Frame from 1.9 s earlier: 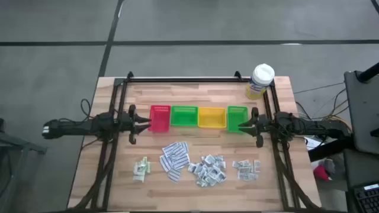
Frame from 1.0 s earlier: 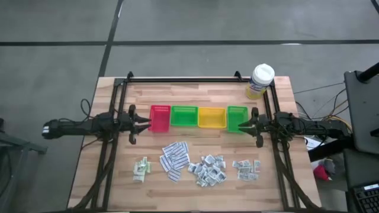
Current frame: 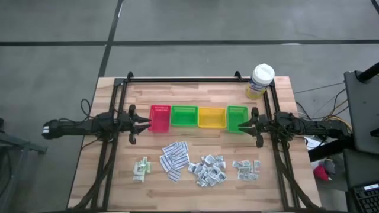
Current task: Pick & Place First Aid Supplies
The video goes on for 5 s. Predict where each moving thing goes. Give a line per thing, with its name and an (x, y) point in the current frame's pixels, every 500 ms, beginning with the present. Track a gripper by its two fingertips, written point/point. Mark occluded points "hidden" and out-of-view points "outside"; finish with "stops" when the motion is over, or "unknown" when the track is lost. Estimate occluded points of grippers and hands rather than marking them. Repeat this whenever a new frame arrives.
robot's right gripper: (238, 129)/(238, 126) (238, 129)/(238, 126) (238, 129)/(238, 126) (238, 129)/(238, 126) (238, 129)/(238, 127) (238, 129)/(238, 127) (238, 129)/(238, 127) (240, 134)/(239, 132) (238, 146)/(237, 144) (226, 155)/(225, 153) (217, 161)/(216, 159)

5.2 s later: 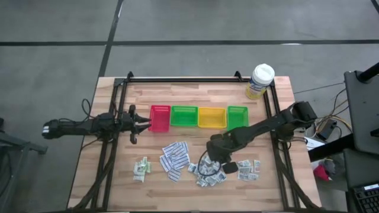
robot's right gripper: (218, 162)/(217, 159) (218, 155)/(217, 150) (217, 156)/(215, 152) (216, 156)/(215, 152) (217, 156)/(216, 153) (217, 155)/(217, 154) (215, 153)/(215, 153) (213, 152)/(213, 152) (213, 152)/(213, 152) (214, 153)/(213, 150) (214, 153)/(212, 149)

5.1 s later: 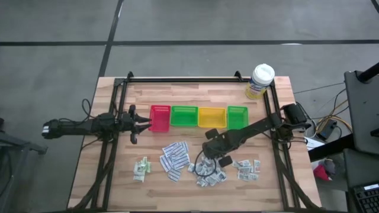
robot's right gripper: (213, 152)/(212, 148) (213, 153)/(212, 151) (211, 151)/(211, 151) (207, 136)/(207, 135) (219, 122)/(219, 122) (234, 117)/(234, 117) (236, 115)/(236, 115) (235, 118)/(235, 118) (236, 118)/(236, 118) (235, 119)/(237, 115) (232, 130)/(233, 127)

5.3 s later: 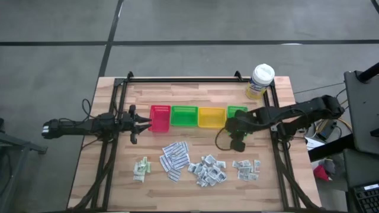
robot's right gripper: (229, 137)/(230, 134) (226, 157)/(226, 154) (226, 167)/(225, 163) (222, 169)/(221, 164) (222, 168)/(222, 163) (222, 167)/(222, 162) (221, 167)/(221, 163) (221, 167)/(221, 164) (222, 165)/(222, 165) (224, 160)/(224, 160) (230, 140)/(230, 140)

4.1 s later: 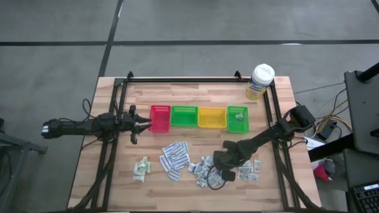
robot's right gripper: (223, 164)/(223, 164) (225, 158)/(225, 158) (230, 135)/(230, 135) (236, 121)/(236, 121) (240, 122)/(240, 122) (238, 123)/(238, 121) (229, 128)/(230, 124) (214, 147)/(214, 143) (226, 173)/(225, 170) (225, 169)/(223, 166) (212, 160)/(211, 156)

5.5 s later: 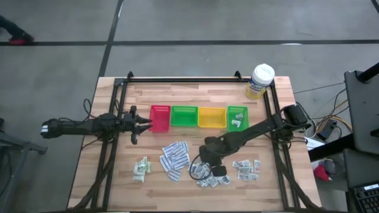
robot's right gripper: (209, 164)/(208, 160) (210, 162)/(209, 159) (211, 158)/(211, 155) (212, 157)/(211, 154) (212, 156)/(212, 152) (212, 161)/(212, 157) (214, 156)/(214, 153) (217, 155)/(216, 152) (218, 155)/(218, 151) (217, 157)/(217, 153) (215, 159)/(216, 154)

